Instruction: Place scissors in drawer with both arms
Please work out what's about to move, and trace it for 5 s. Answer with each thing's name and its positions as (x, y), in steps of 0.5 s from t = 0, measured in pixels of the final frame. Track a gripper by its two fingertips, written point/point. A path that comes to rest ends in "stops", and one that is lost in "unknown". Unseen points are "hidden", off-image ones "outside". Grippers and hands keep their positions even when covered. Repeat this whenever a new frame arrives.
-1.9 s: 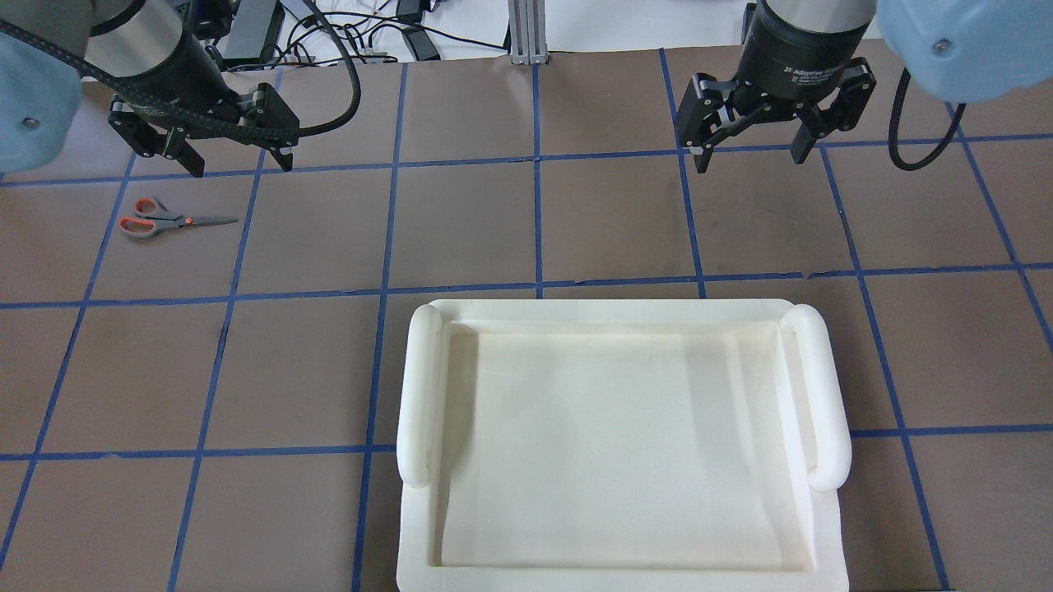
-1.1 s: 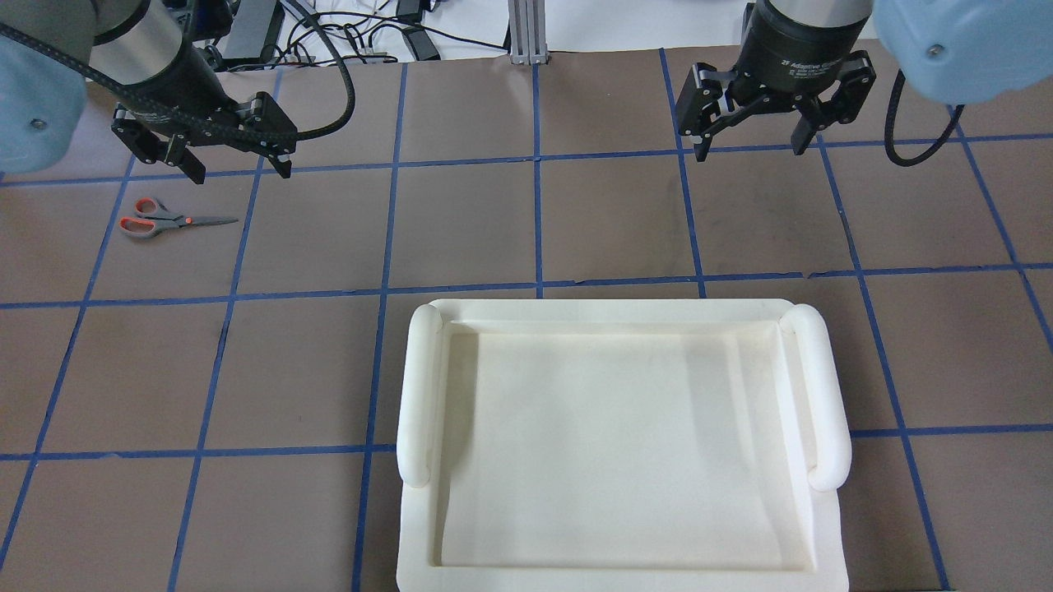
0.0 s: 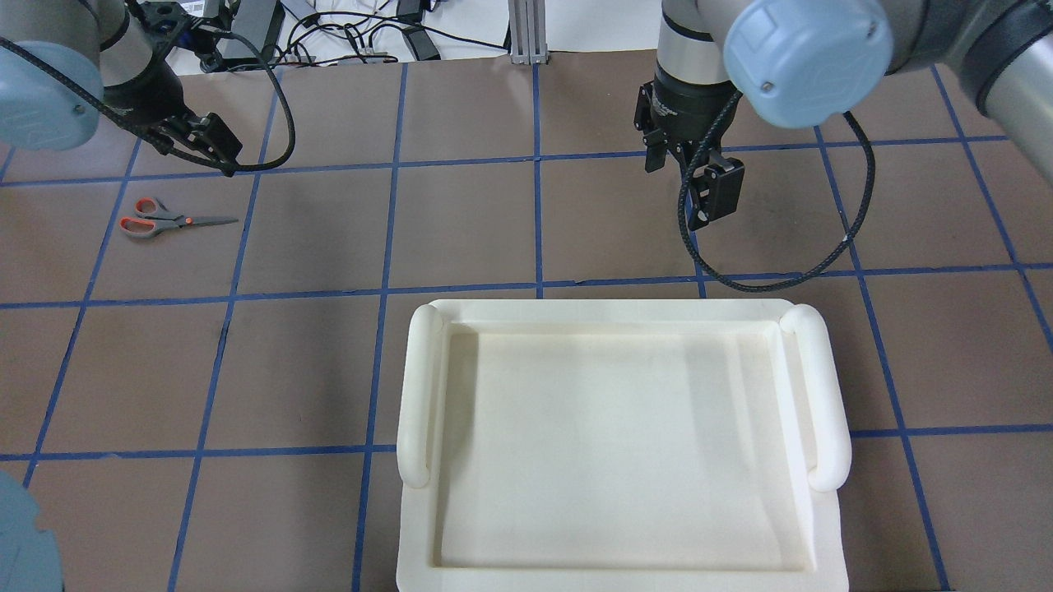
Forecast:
robot's left gripper: (173, 152)/(232, 172) (176, 156)/(215, 192) (159, 172)/(164, 219) (174, 182)/(154, 228) (185, 185)/(162, 223) (180, 197)/(163, 238) (184, 201)/(168, 242) (185, 204)/(169, 245) (183, 203)/(167, 243) (183, 205)/(167, 243) (183, 212)/(172, 239)
robot's right gripper: (657, 172)/(697, 225) (627, 207)/(646, 259) (604, 233)/(618, 282) (586, 254)/(597, 300) (590, 267)/(597, 312) (586, 279)/(592, 323) (583, 289)/(589, 333) (585, 299)/(591, 342) stops

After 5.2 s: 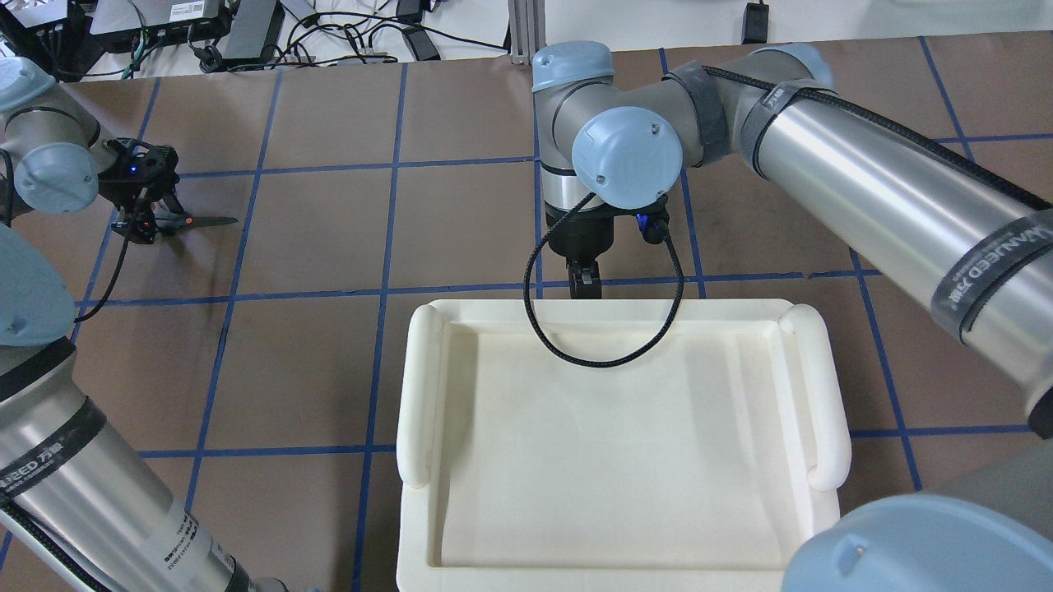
orange-handled scissors: (171, 219) (171, 220) (166, 213) (162, 205) (160, 198) (163, 191) (169, 191) (170, 191) (174, 186) (191, 174) (208, 167)
wooden drawer with white handle: hidden hidden (591, 368) (591, 358) (590, 345) (590, 327) (593, 319) (594, 306) (592, 296) (590, 286) (590, 280)
robot's left gripper: (183, 212)/(172, 238) (182, 218)/(175, 235) (175, 211)/(169, 227) (164, 200)/(162, 206) (164, 200)/(162, 207) (170, 192)/(168, 199) (175, 192)/(173, 198) (176, 192)/(174, 199) (177, 190)/(175, 197) (201, 178)/(199, 185) (225, 170)/(224, 177)
robot's right gripper: (583, 300)/(590, 343) (578, 294)/(586, 336) (572, 274)/(584, 318) (568, 253)/(583, 297) (568, 238)/(586, 282) (565, 223)/(584, 266) (568, 216)/(590, 258) (568, 200)/(593, 243) (563, 191)/(591, 232) (559, 182)/(587, 223) (558, 176)/(586, 216)

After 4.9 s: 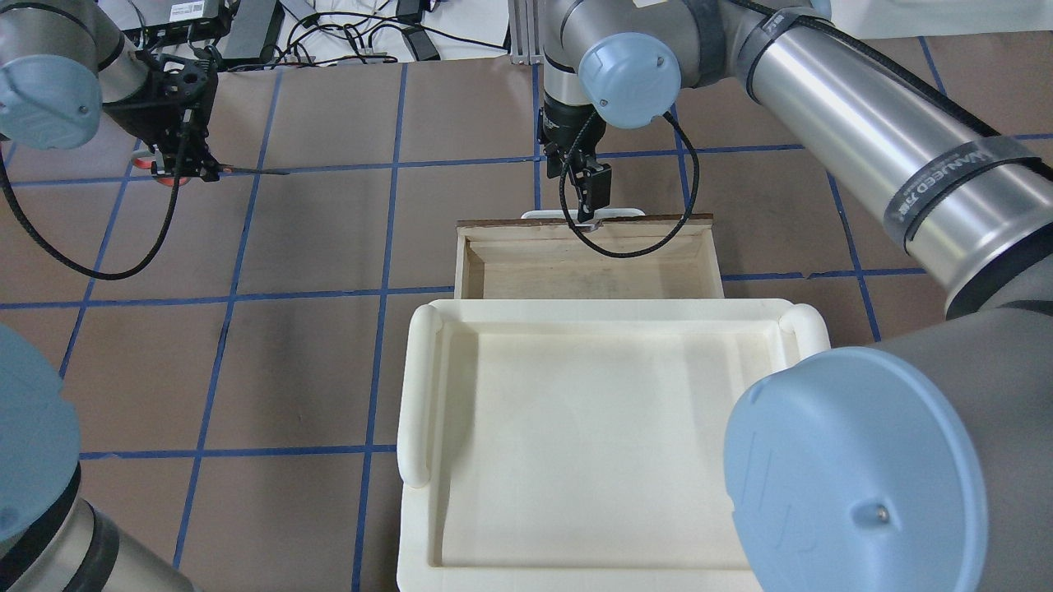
orange-handled scissors: (204, 168) (219, 163) (221, 158) (230, 150) (278, 139) (410, 159) (511, 206) (547, 218) (563, 232) (567, 256) (579, 285)
robot's left gripper: (218, 172)/(216, 179) (234, 168)/(233, 176) (241, 166)/(240, 173) (238, 153)/(238, 161) (298, 140)/(300, 148) (420, 160)/(425, 168) (522, 209)/(527, 218) (549, 219)/(551, 229) (563, 233)/(565, 243) (566, 255)/(567, 264) (565, 242)/(572, 279)
robot's right gripper: (558, 178)/(586, 218) (560, 172)/(588, 211) (564, 164)/(593, 204) (598, 127)/(641, 168) (693, 101)/(764, 125) (756, 91)/(838, 97) (802, 81)/(888, 87) (830, 75)/(917, 84) (821, 73)/(907, 84) (787, 105)/(871, 112) (786, 114)/(871, 117)

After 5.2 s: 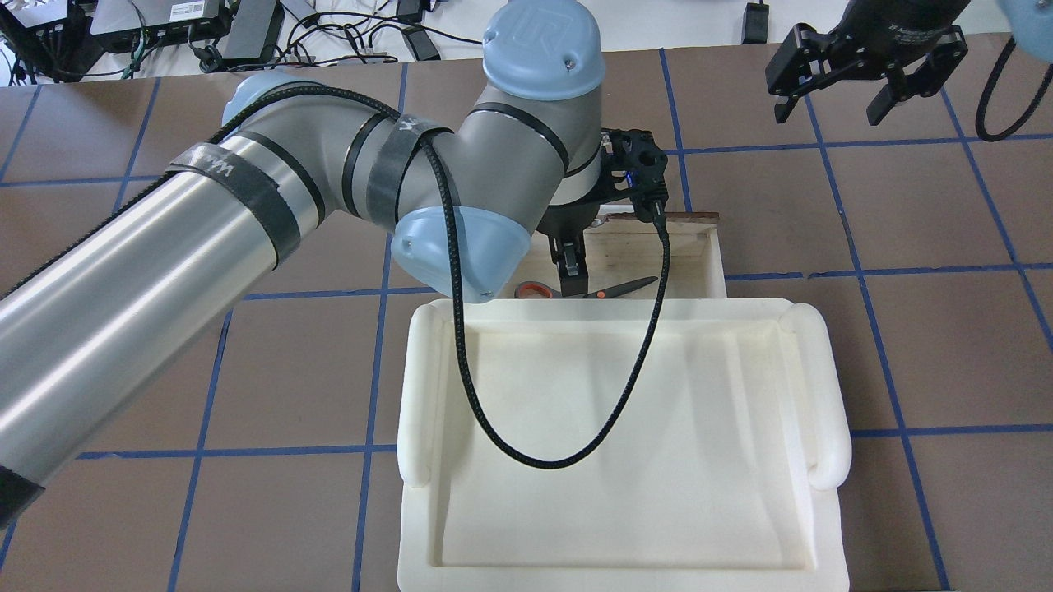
robot's left gripper: (563, 236)/(572, 282) (549, 203)/(563, 275) (410, 183)/(435, 250) (237, 173)/(283, 214) (192, 189)/(267, 197) (199, 192)/(284, 190) (255, 194)/(343, 189) (256, 197)/(344, 192) (250, 198)/(339, 192) (252, 206)/(341, 200) (251, 208)/(340, 202)
robot's right gripper: (781, 116)/(866, 118) (752, 140)/(836, 138) (751, 152)/(837, 150) (742, 157)/(828, 154) (744, 158)/(831, 153) (746, 161)/(833, 156) (752, 166)/(840, 161) (772, 169)/(863, 159) (772, 171)/(862, 162) (760, 170)/(850, 163) (759, 170)/(847, 163)

